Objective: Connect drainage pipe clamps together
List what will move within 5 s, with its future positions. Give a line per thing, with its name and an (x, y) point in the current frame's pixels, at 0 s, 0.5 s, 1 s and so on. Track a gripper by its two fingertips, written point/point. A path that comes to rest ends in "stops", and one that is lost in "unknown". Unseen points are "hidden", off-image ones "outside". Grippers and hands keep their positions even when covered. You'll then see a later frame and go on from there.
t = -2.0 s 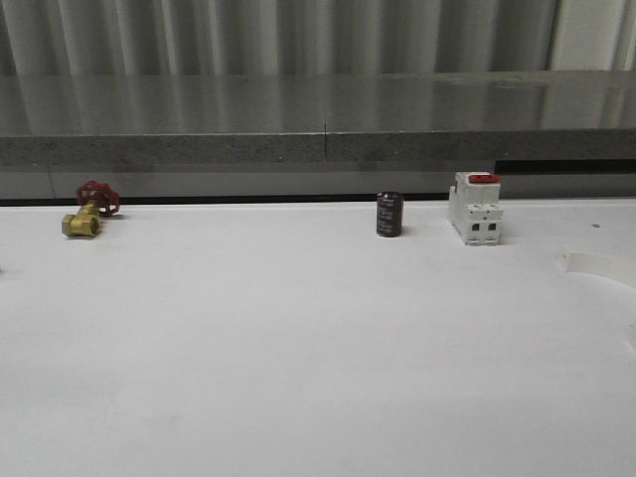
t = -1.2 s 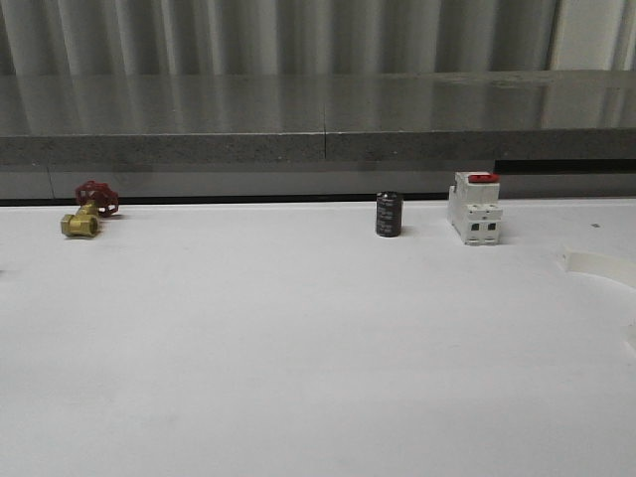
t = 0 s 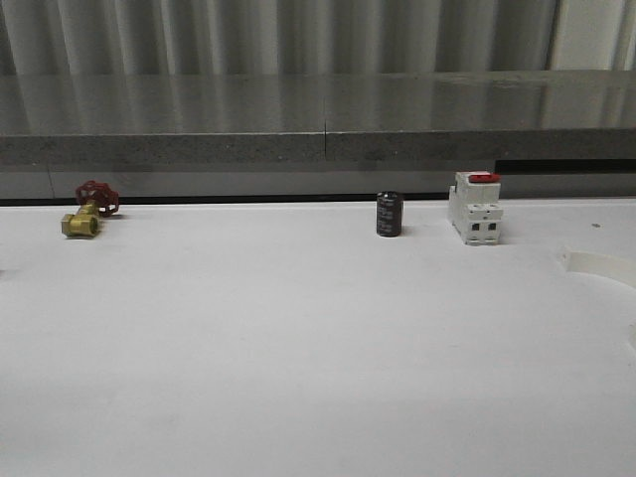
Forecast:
white half-ring pipe clamp: hidden hidden hidden hidden (8, 248) (156, 241) (201, 268) (199, 294) (201, 303) stops
robot's left gripper: outside outside outside outside outside (98, 252)/(116, 250) (152, 277)/(170, 275) (145, 298)/(167, 296) (146, 269)/(172, 266) (71, 148)/(71, 148) outside

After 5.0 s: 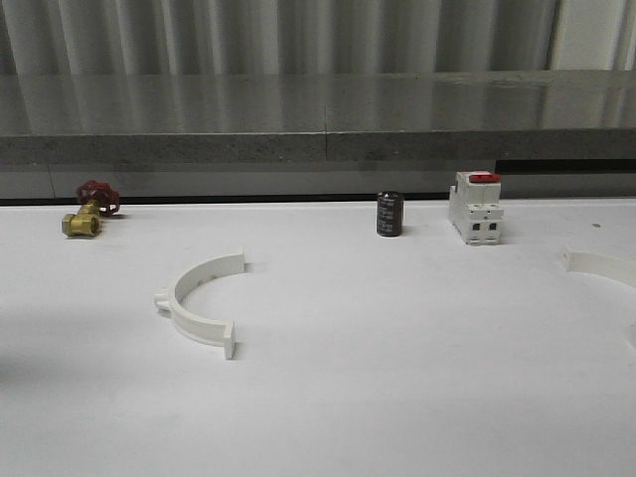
white half-ring pipe clamp: (621, 289) (621, 289) (621, 289) (621, 289) (621, 289) (621, 289) (616, 287) (582, 263) (459, 220) (343, 253) (291, 293)
robot's right gripper: outside outside outside outside outside outside outside (632, 289)/outside (485, 221)/(511, 223) (363, 254)/(387, 257) (311, 299)/(333, 301)

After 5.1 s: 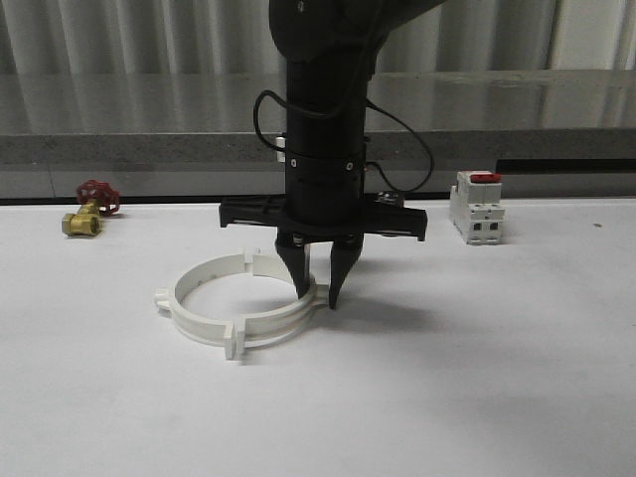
robot's right gripper: (310, 302)/(333, 304) (304, 299)/(336, 302) (308, 228)/(332, 227) (491, 173)/(491, 173) outside outside outside outside outside outside outside

